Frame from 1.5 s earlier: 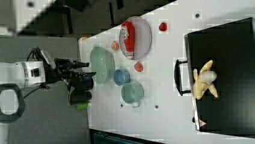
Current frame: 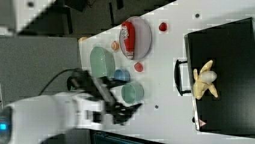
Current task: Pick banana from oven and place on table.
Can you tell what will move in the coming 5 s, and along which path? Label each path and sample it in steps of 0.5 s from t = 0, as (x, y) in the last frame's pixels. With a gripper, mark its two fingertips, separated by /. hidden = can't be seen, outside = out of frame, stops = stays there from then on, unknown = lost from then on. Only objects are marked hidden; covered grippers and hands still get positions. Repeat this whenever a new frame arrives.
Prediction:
yellow plush peeled banana: (204, 80) (204, 81) (203, 81) (202, 79) (201, 75) (163, 83) (105, 82) (102, 84) (133, 86) (154, 87) (159, 87)
black two-finger gripper: (127, 82)/(142, 104) (158, 83)/(167, 99) (188, 84)/(192, 94) (196, 82)/(199, 89) (197, 79)/(200, 85) (159, 84)/(163, 93) (102, 84)/(106, 91) (98, 84)/(102, 91) (130, 85)/(133, 92) (141, 84)/(148, 94) (124, 85)/(133, 99)

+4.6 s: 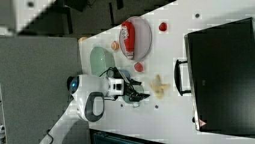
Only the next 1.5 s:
black two-finger gripper: (142, 83)/(150, 95) (117, 86)/(127, 101) (93, 89)/(103, 106) (68, 91)/(79, 111)

